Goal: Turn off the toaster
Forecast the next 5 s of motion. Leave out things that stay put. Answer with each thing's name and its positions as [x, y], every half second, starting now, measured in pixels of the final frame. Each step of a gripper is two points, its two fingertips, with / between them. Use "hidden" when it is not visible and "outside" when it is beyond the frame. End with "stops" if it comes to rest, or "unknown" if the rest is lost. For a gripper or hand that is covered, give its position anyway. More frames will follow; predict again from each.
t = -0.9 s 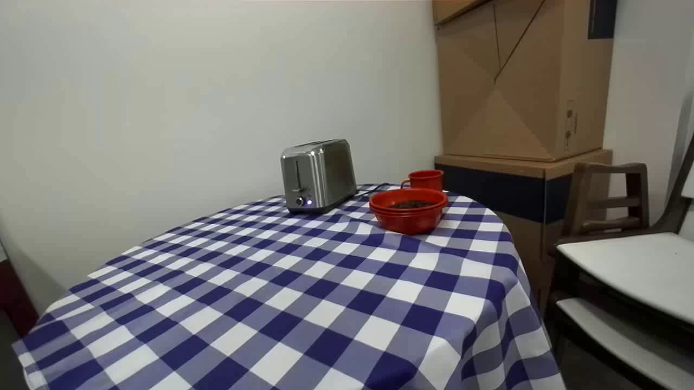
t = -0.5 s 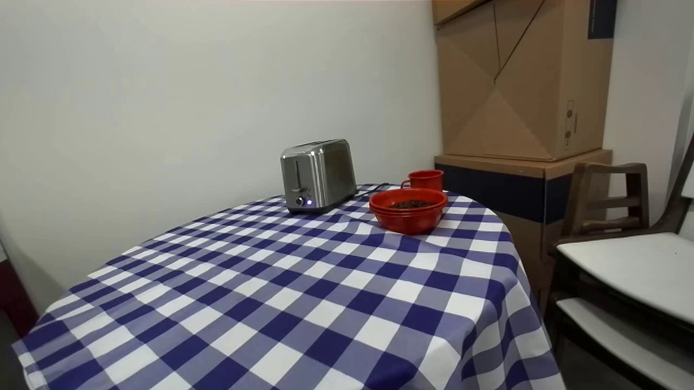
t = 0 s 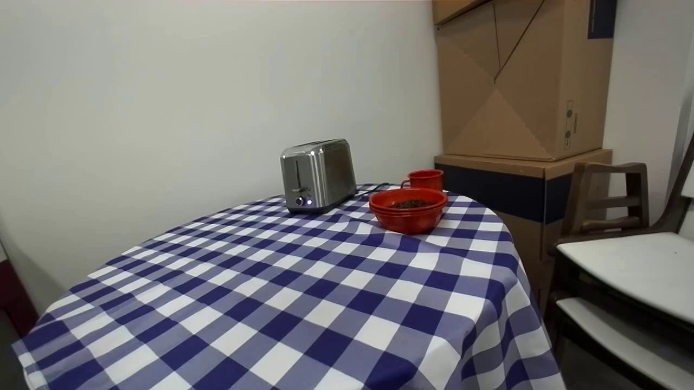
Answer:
gripper: outside [294, 93]/[245, 91] [323, 136]/[283, 133] [338, 171]/[303, 167] [335, 189]/[306, 184] [340, 206]/[310, 203] [337, 203]/[308, 201] [338, 206]/[309, 205] [335, 212]/[306, 210] [325, 203]/[297, 197] [309, 167]/[278, 161]

